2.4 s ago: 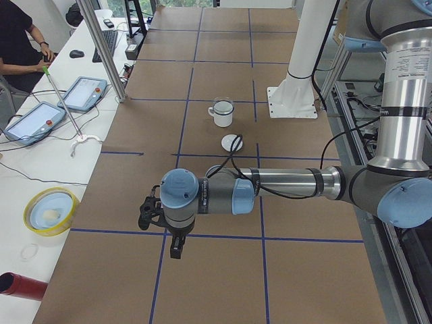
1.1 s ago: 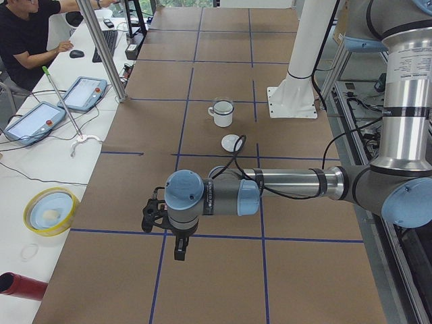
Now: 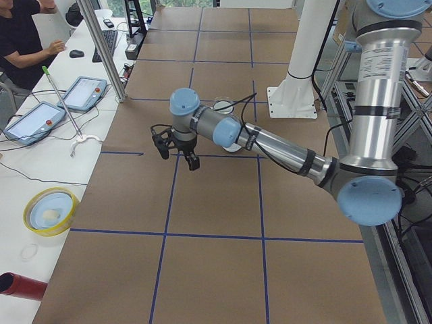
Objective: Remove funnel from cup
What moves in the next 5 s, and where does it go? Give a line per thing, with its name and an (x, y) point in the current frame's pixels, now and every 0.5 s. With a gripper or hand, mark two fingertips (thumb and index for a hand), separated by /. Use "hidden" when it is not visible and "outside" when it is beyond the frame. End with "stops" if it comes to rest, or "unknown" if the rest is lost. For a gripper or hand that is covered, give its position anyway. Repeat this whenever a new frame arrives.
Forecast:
clear glass funnel: (223, 106) (223, 106) (223, 106) (223, 106) (223, 106) (223, 106) (224, 106) (223, 104) (214, 93) (195, 103) (176, 112)
human hand on the left: (59, 41)/(65, 47) (55, 50)/(59, 55) (50, 58)/(53, 63) (45, 67)/(47, 71) (45, 70)/(47, 73) (45, 68)/(47, 72) (43, 66)/(46, 69) (43, 63)/(45, 67) (46, 63)/(48, 67) (48, 62)/(50, 65) (50, 61)/(53, 62)
human hand on the right: (43, 5)/(41, 1) (32, 8)/(29, 4) (22, 11)/(17, 7) (11, 14)/(5, 10) (39, 55)/(40, 55) (46, 66)/(50, 68) (40, 62)/(44, 65) (34, 58)/(39, 63) (45, 67)/(47, 70) (49, 62)/(51, 65) (54, 57)/(55, 61)
robot's left gripper: (191, 164)/(181, 147) (195, 114)/(181, 104) (211, 97)/(196, 92) (217, 100)/(202, 96) (221, 103)/(208, 99) (221, 105)/(210, 103) (218, 106)/(213, 105) (216, 104)/(215, 103) (206, 90)/(205, 90) (177, 83)/(177, 83) (157, 99)/(157, 99)

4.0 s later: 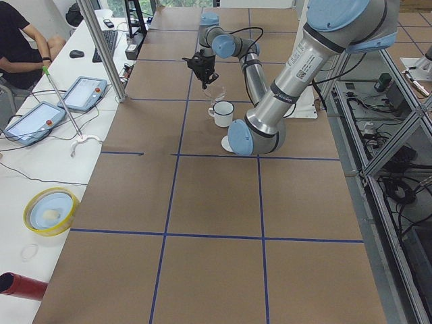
clear glass funnel: (215, 92) (196, 102) (177, 111) (167, 118) (168, 122) (168, 125) (167, 124) (173, 123) (179, 121) stops
human hand on the right: (45, 67)/(47, 70) (49, 62)/(51, 66) (54, 57)/(55, 61) (56, 54)/(58, 58) (57, 52)/(60, 56) stops
robot's left gripper: (207, 91)/(206, 91) (179, 83)/(178, 83) (157, 98)/(157, 98) (161, 109)/(160, 109) (161, 113)/(161, 113) (161, 115)/(161, 114) (160, 116)/(160, 115) (172, 114)/(165, 104) (187, 117)/(177, 103) (199, 128)/(187, 116) (229, 142)/(217, 131)

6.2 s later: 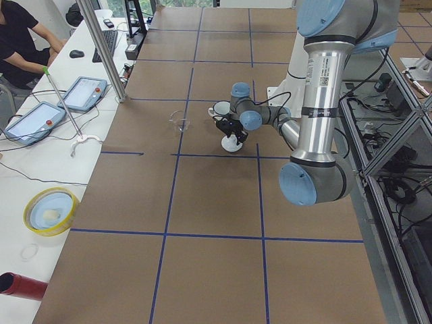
round white lid: (232, 142) (228, 130) (225, 118) (224, 110) stops
robot's left gripper: (238, 145)/(228, 137) (235, 142)/(230, 138) (229, 125)/(224, 121) (227, 106)/(222, 103) (227, 103)/(223, 100) (226, 102)/(222, 99) (227, 105)/(223, 102) (227, 104)/(223, 102) (228, 105)/(223, 101) (225, 105)/(216, 96) (197, 124)/(192, 111)

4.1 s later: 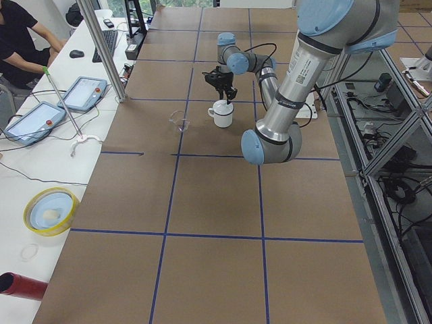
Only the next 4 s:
robot's left gripper: (229, 105)/(222, 100) (220, 107)/(211, 97) (191, 130)/(188, 117) (177, 175)/(180, 156) (170, 231)/(177, 206) (177, 251)/(183, 225) (184, 244)/(189, 217) (186, 247)/(191, 220) (185, 251)/(191, 225)

